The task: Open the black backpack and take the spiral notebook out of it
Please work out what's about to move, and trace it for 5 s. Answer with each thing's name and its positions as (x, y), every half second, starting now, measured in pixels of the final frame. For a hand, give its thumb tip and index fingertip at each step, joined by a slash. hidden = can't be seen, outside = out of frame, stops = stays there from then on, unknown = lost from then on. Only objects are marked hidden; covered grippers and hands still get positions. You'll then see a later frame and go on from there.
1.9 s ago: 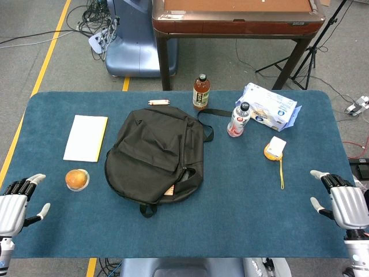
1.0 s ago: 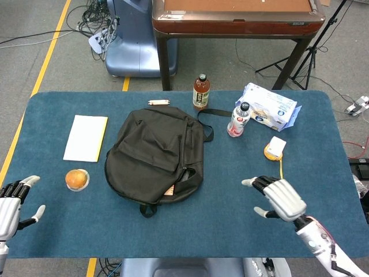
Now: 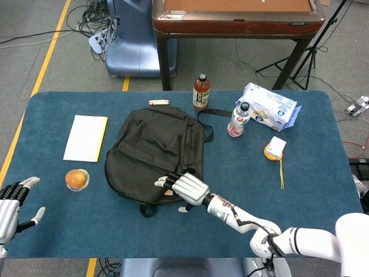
black backpack: (156, 156) (156, 156) (156, 156) (156, 158) (155, 165) (156, 175) (157, 180) stops
tan spiral notebook: (153, 171) hidden hidden (153, 173) (152, 181) (153, 193) stops
left robot hand: (44, 208)/(39, 179) (43, 209)/(38, 180) (41, 210)/(37, 181) (41, 210)/(37, 181) (44, 207)/(39, 178) (46, 206)/(42, 176) (53, 202)/(51, 173) (68, 200)/(70, 172) (91, 202)/(99, 178) (115, 213)/(128, 192) (128, 216)/(143, 198)
right robot hand: (179, 209)/(155, 184) (164, 203)/(141, 178) (153, 193)/(135, 173) (150, 182)/(140, 170) (146, 183)/(139, 171) (156, 182)/(152, 168) (168, 167)/(169, 155) (168, 152)/(174, 142) (167, 144)/(174, 136) (165, 147)/(172, 138) (164, 148)/(171, 139)

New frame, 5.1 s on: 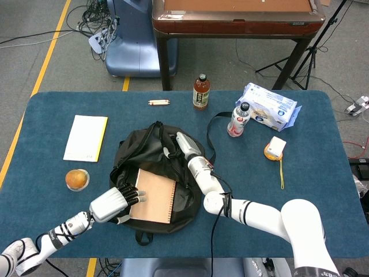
tan spiral notebook: (153, 195) (153, 195) (153, 195) (154, 194) (156, 193) (158, 192) (158, 191) (154, 191) (141, 191) (122, 174) (92, 157)
left robot hand: (130, 216)/(145, 199) (131, 217)/(145, 199) (131, 219)/(146, 199) (133, 218)/(149, 197) (137, 218)/(154, 193) (142, 215)/(150, 196) (142, 211)/(147, 196) (141, 206)/(143, 197) (126, 197)/(126, 186) (99, 175)/(101, 166) (72, 156)/(72, 140)
right robot hand: (164, 148)/(171, 139) (165, 149)/(171, 140) (165, 150)/(172, 140) (167, 149)/(174, 140) (167, 150)/(174, 140) (167, 148)/(174, 139) (168, 147)/(175, 138) (169, 146)/(176, 137) (170, 147)/(177, 137) (172, 149)/(178, 138) (170, 155)/(175, 142)

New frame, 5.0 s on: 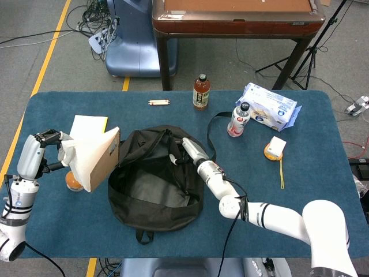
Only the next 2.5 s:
tan spiral notebook: (92, 157) (80, 138) (100, 146) (124, 164) stops
left robot hand: (72, 156)/(72, 140) (58, 138)/(58, 121) (86, 150)/(89, 129) (119, 171)/(126, 145) (97, 170)/(97, 137) (54, 180)/(48, 152)
right robot hand: (170, 155)/(175, 142) (157, 184)/(155, 171) (170, 188)/(155, 171) (199, 160)/(184, 143) (234, 153)/(221, 136) (272, 164)/(264, 148)

